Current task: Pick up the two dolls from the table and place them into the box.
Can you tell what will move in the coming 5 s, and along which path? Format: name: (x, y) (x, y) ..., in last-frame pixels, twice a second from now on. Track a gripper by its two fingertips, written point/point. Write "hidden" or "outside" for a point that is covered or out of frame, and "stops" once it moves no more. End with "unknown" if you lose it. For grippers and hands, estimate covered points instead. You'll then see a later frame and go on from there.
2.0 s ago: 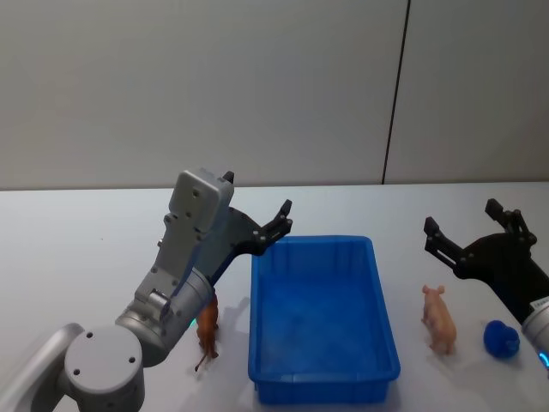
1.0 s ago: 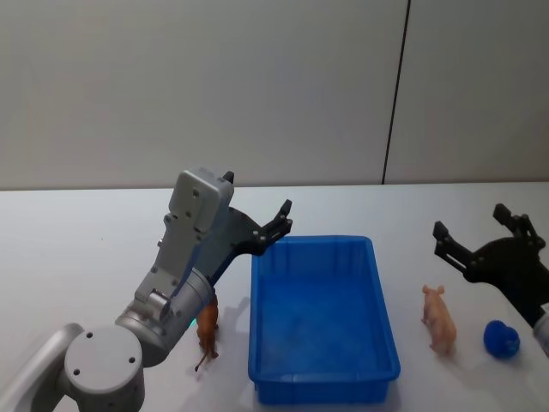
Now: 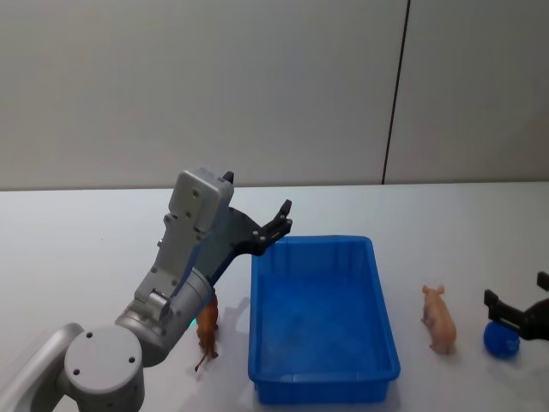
blue toy figure: (501, 339) (501, 339) (501, 339) (499, 337) (497, 320) (486, 272) (438, 244) (384, 260) (354, 337) (341, 348) (330, 348)
robot's right gripper: (487, 294)/(538, 277) (490, 327)/(538, 309) (485, 342)/(527, 325) (490, 344)/(512, 335) (490, 325)/(507, 318) (482, 271)/(495, 265) (436, 241)/(445, 236) (375, 259)/(380, 254) (332, 284)/(347, 268) (319, 289)/(350, 257) (356, 276)/(394, 247)

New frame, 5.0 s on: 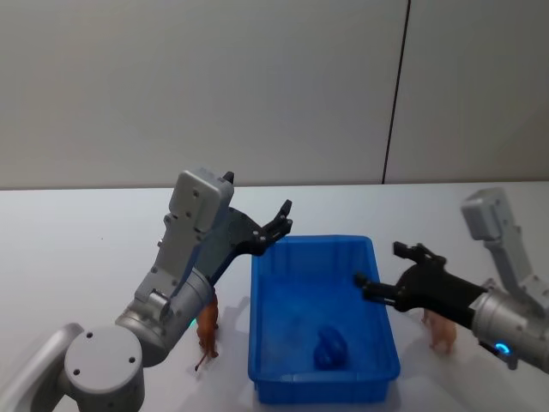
pink toy pig: (438, 320) (438, 320) (438, 320) (438, 320) (439, 319) (435, 305) (411, 277) (383, 246) (357, 281) (348, 312) (349, 312)
robot's right gripper: (356, 276)/(394, 247) (411, 292)/(452, 268) (433, 317)/(476, 294) (432, 332)/(474, 312) (430, 329)/(456, 317) (432, 320)/(448, 313) (429, 279)/(445, 272) (392, 249)/(407, 239) (347, 268)/(366, 253) (332, 273)/(369, 244) (382, 262)/(423, 236)

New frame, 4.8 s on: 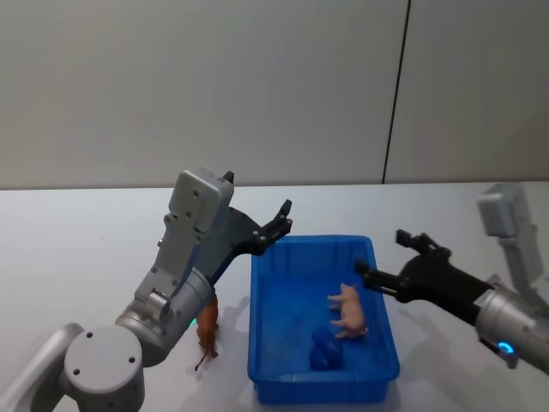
brown toy lion: (207, 318) (207, 318) (207, 318) (207, 318) (207, 318) (207, 318) (205, 318) (202, 318) (214, 283) (231, 251) (267, 245)
robot's left gripper: (231, 171)/(286, 199) (230, 172)/(285, 200) (201, 198)/(257, 221) (171, 245)/(227, 261) (169, 268)/(222, 283) (176, 272)/(225, 287) (183, 281)/(222, 292) (195, 285)/(217, 292) (203, 259)/(223, 267) (229, 208)/(250, 217) (266, 198)/(292, 212)
robot's right gripper: (357, 263)/(397, 235) (404, 264)/(445, 239) (419, 266)/(461, 241) (423, 266)/(465, 241) stops

